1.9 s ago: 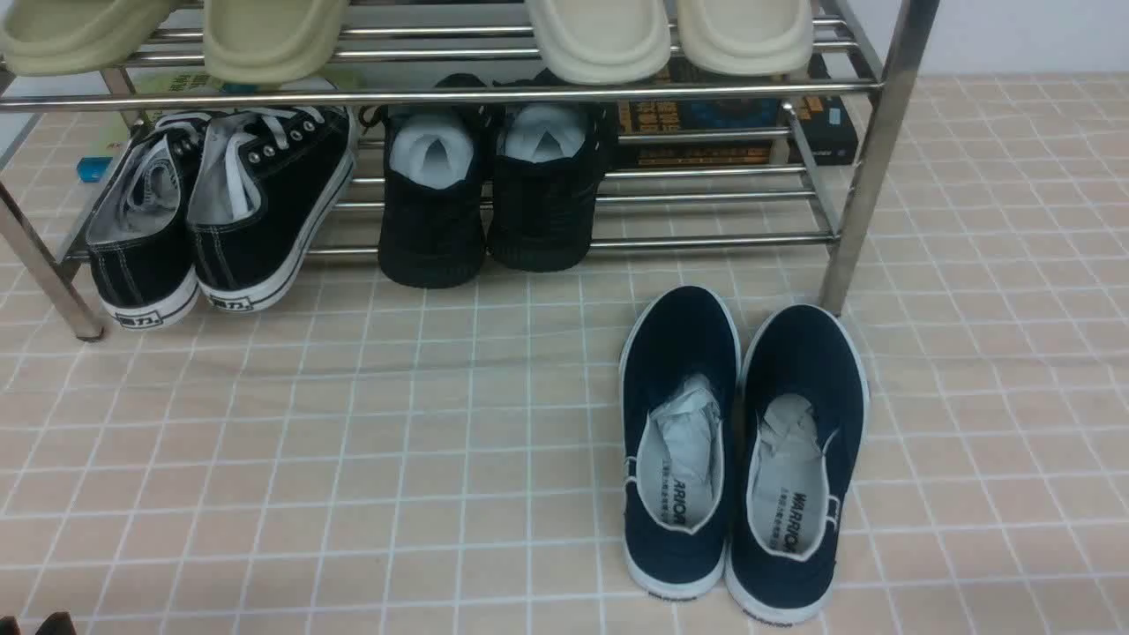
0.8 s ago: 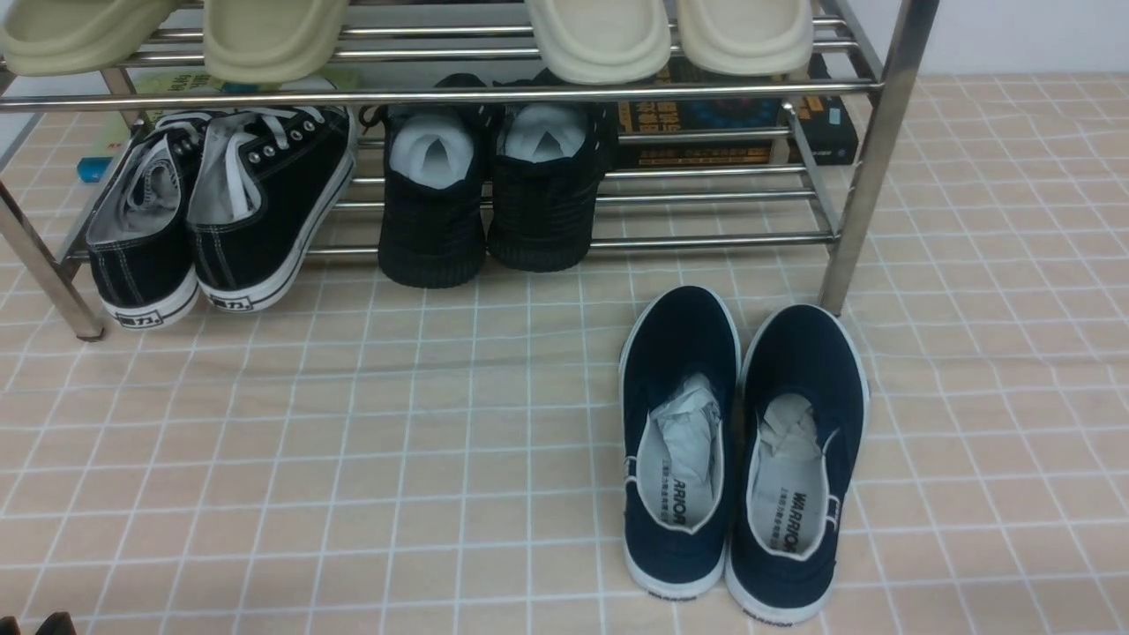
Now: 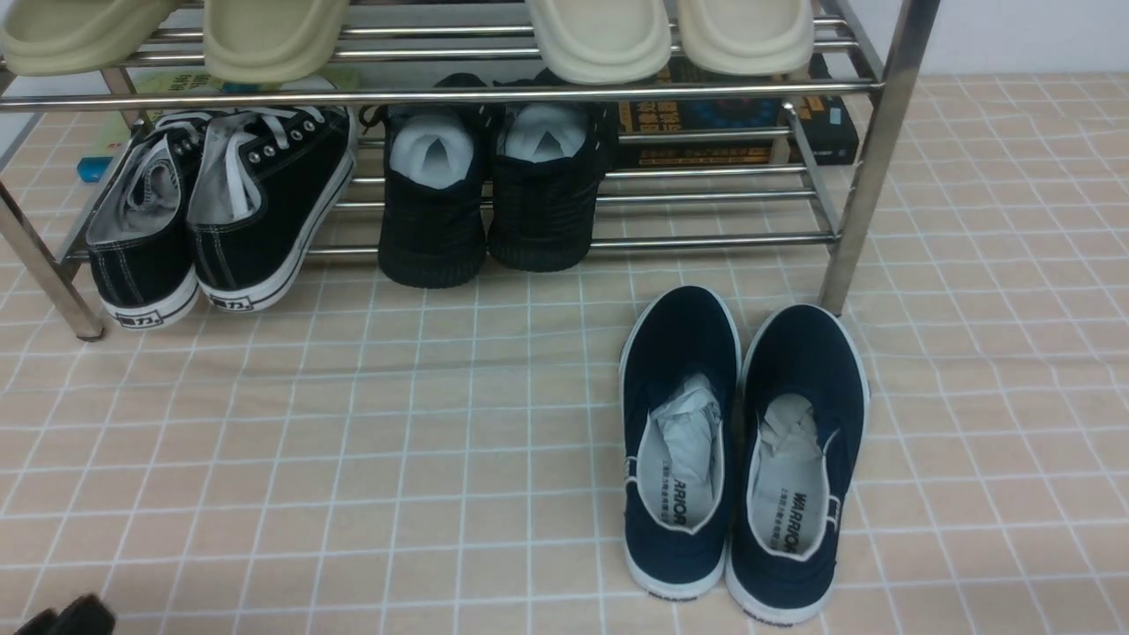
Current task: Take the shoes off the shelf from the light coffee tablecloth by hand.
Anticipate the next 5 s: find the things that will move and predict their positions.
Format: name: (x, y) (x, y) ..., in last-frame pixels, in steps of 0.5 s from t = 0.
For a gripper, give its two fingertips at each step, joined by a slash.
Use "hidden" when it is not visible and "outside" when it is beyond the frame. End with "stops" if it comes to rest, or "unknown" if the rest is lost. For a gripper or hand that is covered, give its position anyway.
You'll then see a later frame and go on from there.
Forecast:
black canvas lace-up sneaker: (153, 212) (153, 212) (153, 212) (153, 212) (153, 212) (153, 212) (153, 212) (155, 217) (93, 252) (26, 229) (59, 355)
robot's left gripper: outside/(80, 632) (86, 563)/(72, 534) outside outside outside outside/(11, 253) (41, 239)/(105, 214) (89, 268)/(111, 260) (22, 253)/(25, 252) outside outside

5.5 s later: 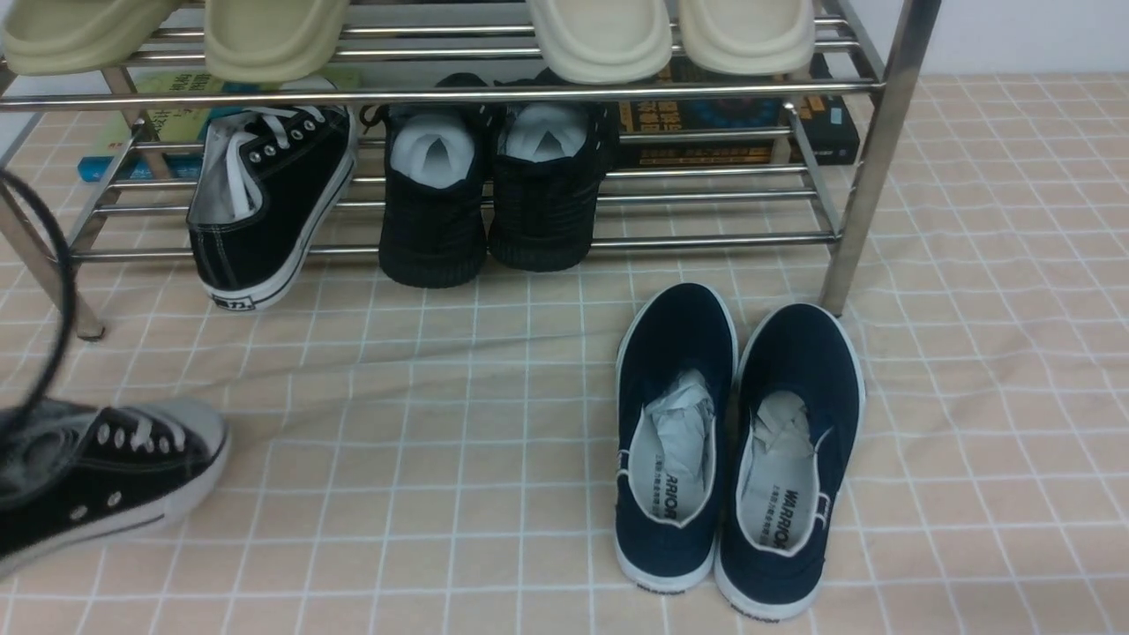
black canvas lace-up sneaker: (92, 480) (82, 416) (72, 351) (79, 389) (90, 451) (99, 501) stops
black canvas lace-up sneaker: (270, 198) (270, 198) (270, 198) (270, 198) (270, 198) (270, 198) (270, 198) (270, 198) (273, 203) (256, 247) (236, 334)
robot's left gripper: outside outside outside outside outside outside/(2, 390) (87, 255)/(147, 226) (176, 222)/(237, 198) (209, 255)/(220, 251) (183, 296)/(186, 295) (163, 411)/(168, 410)

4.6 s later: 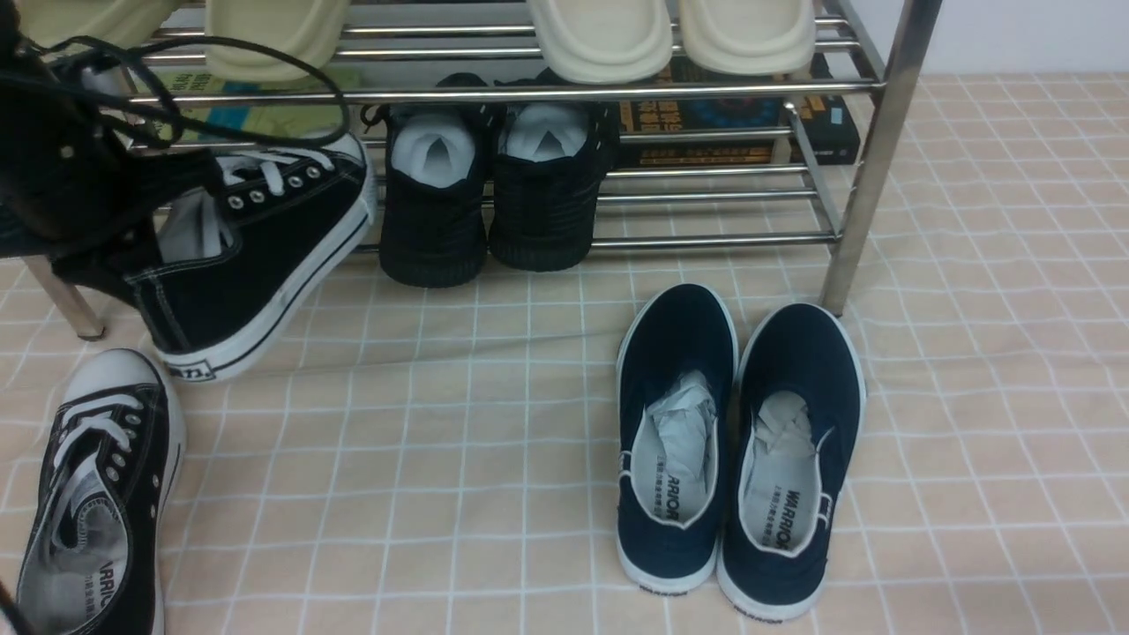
black canvas lace-up sneaker: (252, 258) (251, 343) (286, 394) (270, 441) (270, 454) (275, 465) stops
robot's left gripper: (166, 300)/(170, 299) (206, 430)/(210, 428) (180, 457)/(185, 455) (177, 494)/(182, 491) (177, 519)/(183, 516) (164, 522)/(196, 510) (33, 390)/(52, 387) (19, 629)/(19, 629) (117, 629)/(119, 630) (128, 562)/(132, 563) (112, 609)/(119, 608)

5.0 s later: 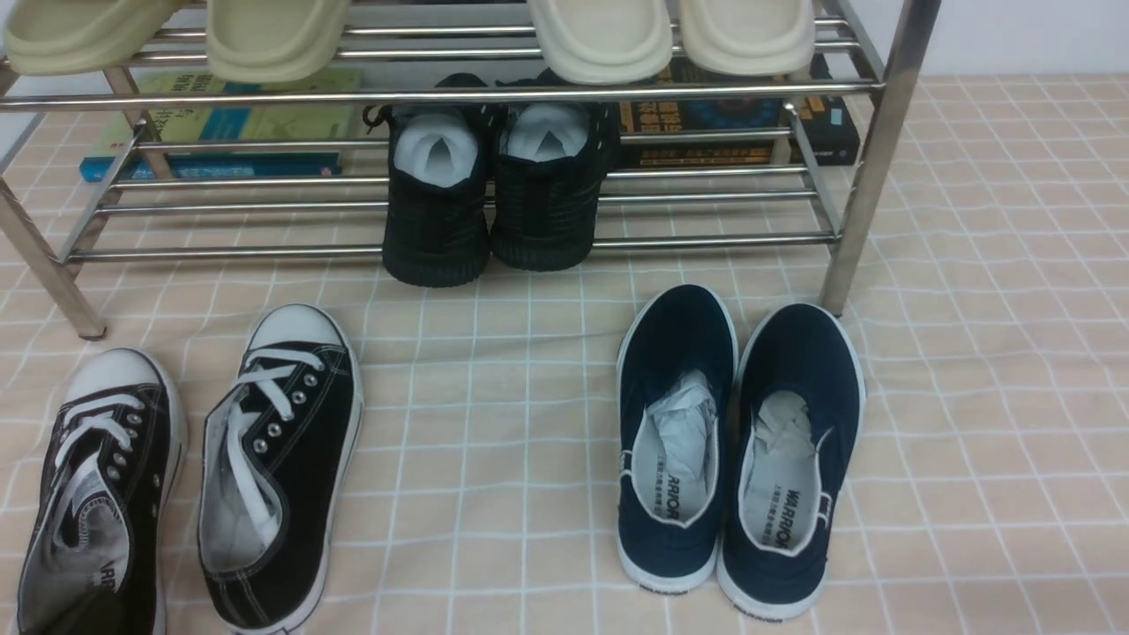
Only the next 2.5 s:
robot's left gripper: (112, 609)/(119, 608) outside outside outside stops

